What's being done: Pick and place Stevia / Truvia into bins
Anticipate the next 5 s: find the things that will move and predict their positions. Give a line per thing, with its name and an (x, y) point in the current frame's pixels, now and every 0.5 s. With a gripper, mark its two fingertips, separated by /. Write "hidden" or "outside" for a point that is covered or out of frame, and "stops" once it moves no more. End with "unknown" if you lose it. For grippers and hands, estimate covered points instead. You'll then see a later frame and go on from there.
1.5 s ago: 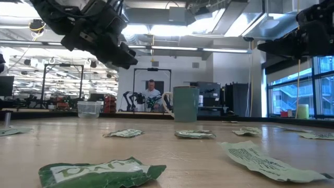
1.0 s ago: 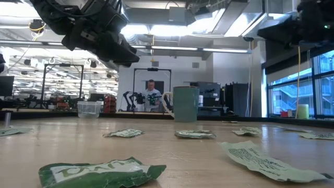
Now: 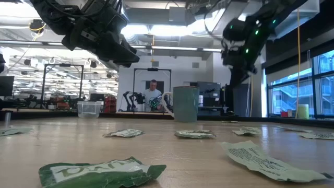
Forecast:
green Truvia packet: (230, 122) (230, 122) (230, 122) (230, 122) (230, 122) (234, 119) (205, 81) (177, 32) (170, 8) (169, 9) (166, 10)
robot's left gripper: (138, 59)/(136, 58) (138, 60)/(136, 58) (138, 60)/(136, 58) (138, 60)/(136, 58) (138, 60)/(136, 59) (138, 60)/(136, 59) (140, 56)/(138, 55) (145, 47)/(143, 46) (160, 42)/(158, 40) (163, 23)/(159, 18) (163, 16)/(160, 11)
robot's right gripper: (230, 90)/(230, 90) (229, 106)/(231, 105) (227, 112)/(227, 111) (224, 120)/(225, 119) (228, 124)/(229, 123) (231, 120)/(231, 120) (204, 77)/(204, 77) (176, 15)/(176, 15) (172, 1)/(172, 1) (171, 1)/(171, 1) (168, 2)/(167, 3)

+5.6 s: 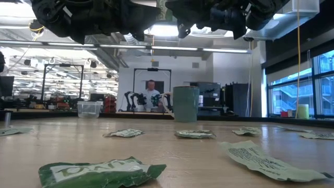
green Truvia packet: (165, 10) (165, 10) (164, 19) (163, 39) (135, 56) (102, 75) (92, 98) (89, 108) (89, 111) stops
robot's left gripper: (163, 15)/(161, 12) (162, 14)/(162, 14) (163, 24)/(163, 23) (163, 41)/(163, 41) (130, 67)/(130, 67) (99, 76)/(99, 76) (87, 98)/(87, 98) (89, 104)/(89, 104) (90, 100)/(91, 101) (118, 87)/(119, 86) (113, 84)/(109, 83)
robot's right gripper: (166, 5)/(166, 5) (167, 4)/(166, 5) outside/(169, 1) (194, 31)/(190, 36) (202, 53)/(199, 56) (201, 52)/(199, 55) (201, 52)/(199, 55) (201, 52)/(199, 55) stops

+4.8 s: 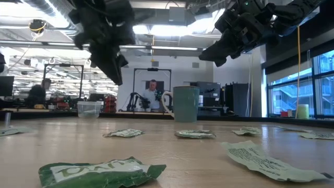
pale green sweetener packet: (11, 131) (11, 131) (11, 131) (11, 129) (11, 129) (11, 128) (76, 82) (91, 74) (86, 88) (87, 103) (89, 109)
robot's left gripper: (120, 84)/(118, 83) (83, 99)/(73, 97) (43, 118)/(27, 118) (30, 137)/(14, 138) (25, 138)/(18, 139) (27, 130)/(27, 130) (100, 70)/(100, 70) (87, 70)/(87, 70) (83, 83)/(83, 83) (82, 98)/(82, 98) (87, 100)/(87, 101)

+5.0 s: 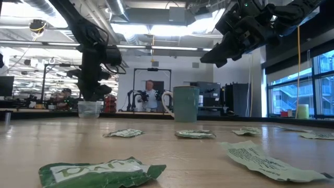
crumpled green and white packet: (124, 134) (124, 134) (124, 134) (124, 134) (124, 134) (125, 132) (128, 126) (127, 123) (115, 104) (99, 90) (91, 100)
robot's left gripper: (87, 100)/(87, 101) (92, 93)/(94, 94) (129, 83)/(129, 82) (138, 101)/(133, 100) (134, 117)/(125, 115) (130, 129)/(122, 129) (126, 130)/(123, 130) (129, 119)/(128, 119) (112, 96)/(112, 96) (92, 86)/(92, 86) (89, 96)/(89, 97)

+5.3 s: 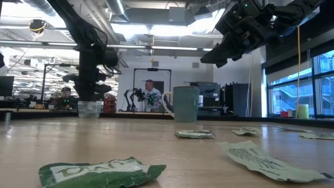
robot's left gripper: (86, 104)/(87, 105) (91, 96)/(95, 97) (118, 78)/(119, 78) (117, 64)/(114, 61) (87, 46)/(77, 41) (54, 57)/(39, 51) (54, 57)/(39, 51) (61, 58)/(47, 53) (43, 85)/(21, 80) outside outside

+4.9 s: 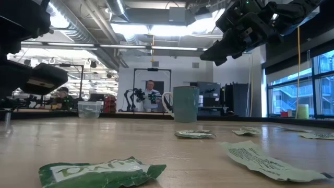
pale green sweetener packet: hidden (14, 122) (103, 72) (99, 81) (96, 91) (93, 99) (90, 107) stops
robot's left gripper: outside (18, 120)/(17, 120) (100, 71)/(100, 71) (91, 74)/(91, 74) (91, 87)/(92, 87) (85, 105)/(85, 105) (86, 100)/(90, 101) (121, 65)/(123, 64) (129, 63)/(130, 60) (126, 32)/(124, 28) (126, 26)/(123, 22)
robot's right gripper: (204, 54)/(201, 57) (204, 54)/(201, 57) (204, 54)/(200, 57) (204, 54)/(200, 57) (204, 54)/(200, 57) (204, 54)/(200, 57) (204, 54)/(200, 57) (204, 54)/(200, 57) (204, 55)/(201, 58) (200, 45)/(197, 49) (199, 54)/(194, 57)

